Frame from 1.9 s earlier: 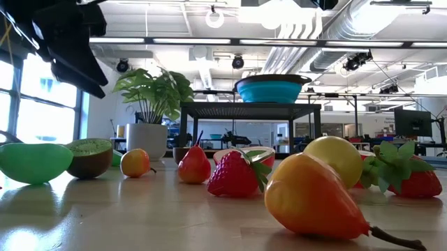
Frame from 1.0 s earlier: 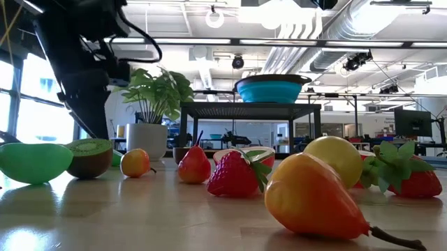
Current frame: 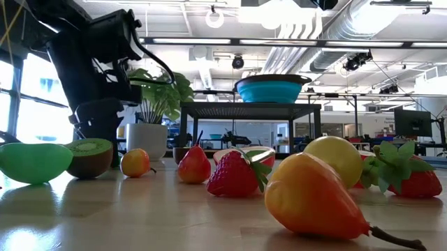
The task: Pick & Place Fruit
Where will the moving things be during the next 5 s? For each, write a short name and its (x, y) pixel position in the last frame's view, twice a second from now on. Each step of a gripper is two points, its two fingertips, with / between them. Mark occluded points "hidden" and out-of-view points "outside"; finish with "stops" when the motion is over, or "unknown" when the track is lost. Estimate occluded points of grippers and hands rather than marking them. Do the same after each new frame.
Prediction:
green fruit half: hidden hidden hidden hidden hidden hidden (173, 70) (198, 15) (203, 0) hidden hidden
robot's left gripper: (109, 163)/(116, 166) (109, 163)/(115, 166) (109, 164)/(114, 166) (113, 163)/(119, 164) (115, 165)/(120, 162) (126, 150)/(132, 144) (173, 79)/(178, 62) (200, 25)/(205, 11) (207, 6)/outside (213, 4)/outside outside

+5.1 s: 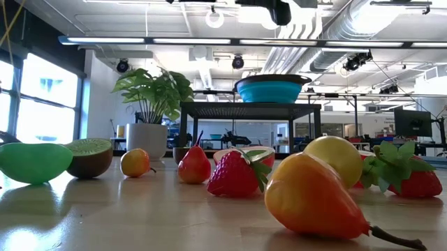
green fruit half: hidden hidden (215, 0) (215, 0) (215, 0) (222, 2) (229, 4) (238, 11) (252, 36) (267, 60) hidden
robot's left gripper: outside (218, 1)/outside (217, 4)/outside (217, 3)/outside (217, 4)/outside (217, 4)/outside (214, 3)/outside (200, 4)/outside (197, 5)/outside stops
robot's right gripper: outside/(235, 1) outside/(224, 2) outside/(215, 3) outside outside outside outside/(217, 5) (236, 15)/(240, 21) (262, 46)/(266, 49) (273, 61)/(278, 62) (270, 74)/(275, 74)

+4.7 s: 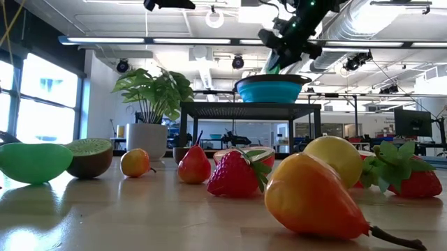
robot's left gripper: (196, 7)/outside (195, 7)/outside (195, 8)/outside (195, 9)/outside (195, 9)/outside (193, 24)/(206, 0) (185, 19)/outside (218, 13)/outside (199, 43)/(220, 26) (163, 76)/(185, 70) (164, 83)/(186, 77)
robot's right gripper: (271, 69)/(276, 70) (270, 74)/(274, 75) (268, 74)/(277, 76) (276, 33)/(278, 35) (299, 2)/(299, 4) outside/(302, 0) (300, 6)/(300, 8) (300, 6)/(300, 8) (298, 10)/(298, 12) (291, 22)/(291, 24) (291, 23)/(291, 24)

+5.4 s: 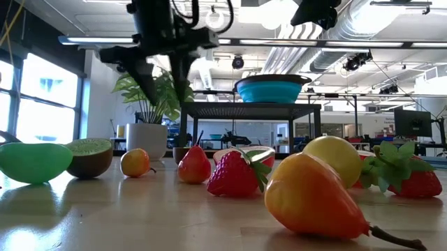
robot's left gripper: (155, 106)/(180, 103) (154, 116)/(179, 115) (167, 114)/(191, 112) (165, 117)/(188, 116) (162, 120)/(185, 120) (162, 120)/(185, 120) (172, 120)/(195, 118) (183, 118)/(206, 114) (168, 126)/(206, 123) (174, 140)/(215, 138) (171, 142)/(209, 141)

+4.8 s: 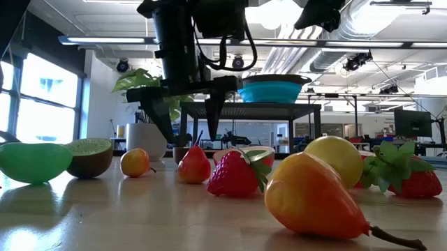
brown kiwi half: (184, 156) (184, 156) (184, 156) (184, 156) (184, 156) (184, 156) (184, 156) (188, 146) (196, 119) (207, 84) (226, 27)
robot's left gripper: (171, 142)/(210, 141) (169, 149)/(208, 148) (169, 157)/(208, 155) (170, 167)/(210, 165) (167, 166)/(207, 166) (167, 166)/(206, 166) (170, 166)/(199, 166) (173, 166)/(199, 166) (175, 152)/(201, 151) (202, 97)/(224, 86) (233, 31)/(246, 8)

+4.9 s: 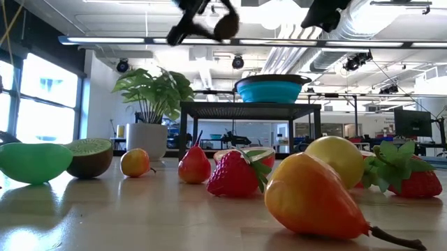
robot's left gripper: (226, 44)/(241, 23) (245, 5)/outside outside outside outside outside outside outside outside outside outside
robot's right gripper: (303, 25)/(303, 27) (296, 20)/(296, 21) (286, 9)/(286, 10) outside outside outside outside outside outside outside outside

